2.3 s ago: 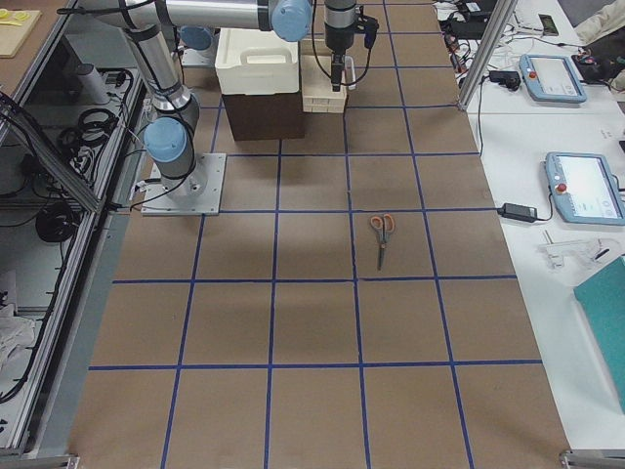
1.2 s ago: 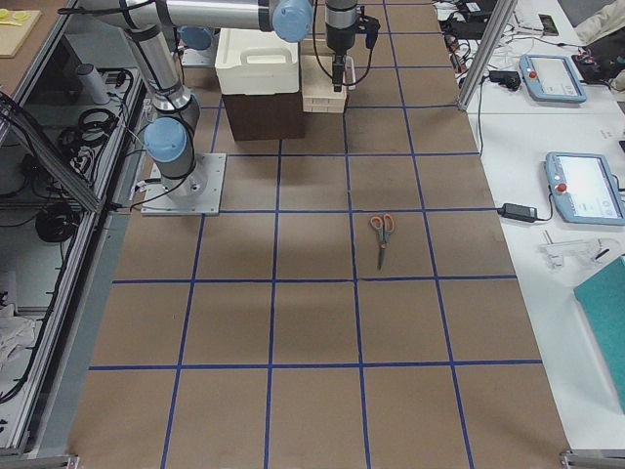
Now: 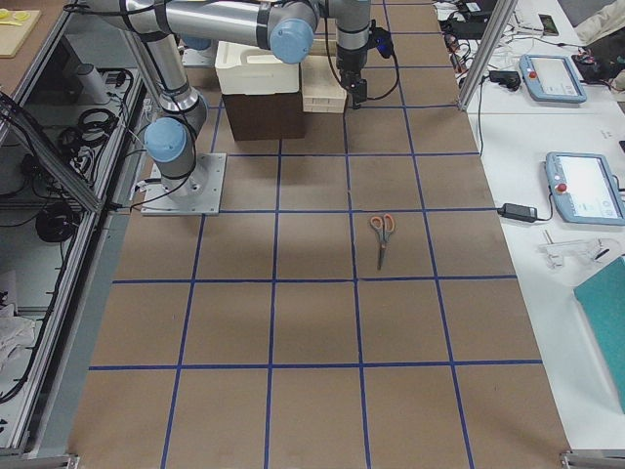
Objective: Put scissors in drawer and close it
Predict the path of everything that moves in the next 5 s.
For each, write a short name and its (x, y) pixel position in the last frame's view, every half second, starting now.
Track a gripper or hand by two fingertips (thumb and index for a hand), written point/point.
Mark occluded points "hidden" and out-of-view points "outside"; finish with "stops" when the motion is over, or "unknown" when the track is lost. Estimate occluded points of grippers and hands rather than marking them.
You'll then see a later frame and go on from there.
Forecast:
robot's right gripper: (345, 88)/(356, 109) (348, 123)/(369, 140) (349, 145)/(375, 159) (355, 179)/(383, 190) (359, 201)/(387, 212) (365, 226)/(394, 233) (364, 234)/(392, 238) (365, 237)/(392, 239) (365, 240)/(391, 241) (368, 241)/(388, 242) (377, 239)/(385, 240)

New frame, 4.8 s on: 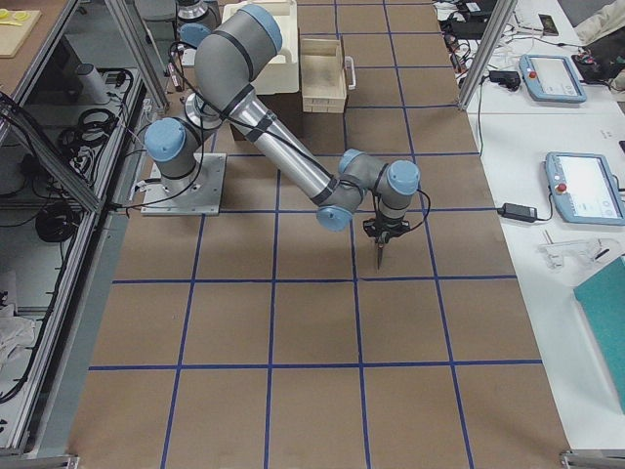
orange-handled scissors: (382, 237) (387, 218) (386, 181) (378, 140) (366, 106) (354, 79) (339, 68) (331, 65) (326, 67) (324, 69) (323, 72)
robot's right gripper: (376, 241)/(385, 241) (381, 227)/(390, 227) (383, 186)/(392, 185) (374, 134)/(383, 133) (360, 97)/(369, 96) (345, 76)/(353, 75) (333, 66)/(341, 66) (327, 65)/(335, 65) (323, 65)/(331, 65) stops

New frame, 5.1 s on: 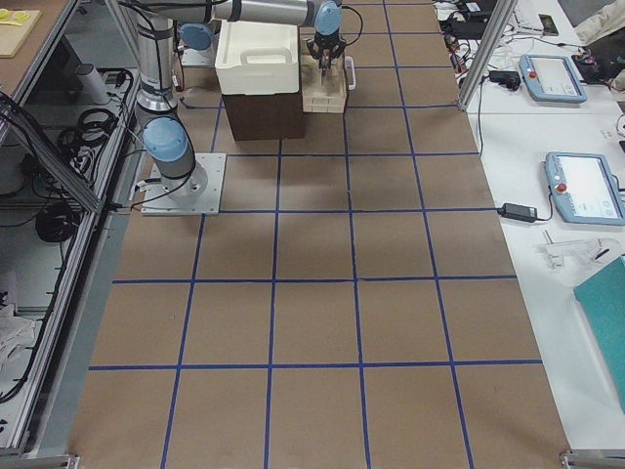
human hand: outside outside (575, 25)/(570, 21) (568, 24)/(561, 19) (561, 23)/(553, 17) (555, 21)/(545, 15) (556, 21)/(547, 15) (555, 18)/(547, 13) (554, 15)/(548, 10) stops
robot's left gripper: outside outside outside outside outside outside outside outside outside/(354, 6) (360, 17)/(368, 30) (366, 40)/(373, 54)
robot's right gripper: (321, 68)/(328, 68) (316, 62)/(338, 62) (326, 57)/(350, 61) (342, 55)/(357, 69) (353, 61)/(359, 79) (350, 63)/(351, 83) (348, 59)/(348, 79) stops

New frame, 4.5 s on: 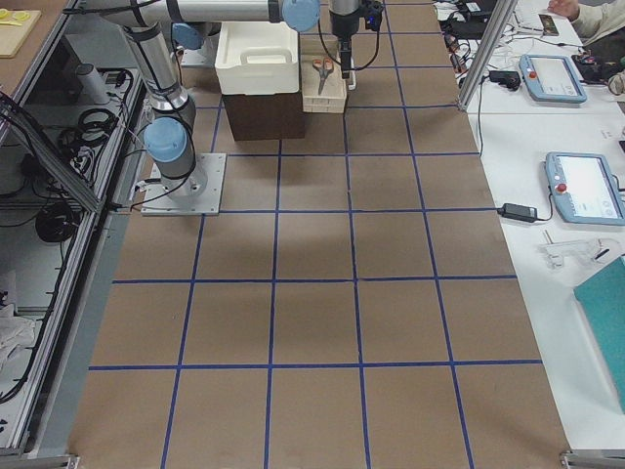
wooden drawer with white handle: (324, 75) (324, 75) (324, 75) (314, 75) (295, 74) (290, 74) (287, 74) stops
robot's left gripper: (362, 19)/(369, 32) (366, 42)/(373, 55) (363, 56)/(368, 71) (350, 63)/(353, 78) (328, 62)/(328, 77) (313, 61)/(311, 76) (327, 58)/(326, 72) (344, 27)/(343, 42) outside/(324, 1) outside outside

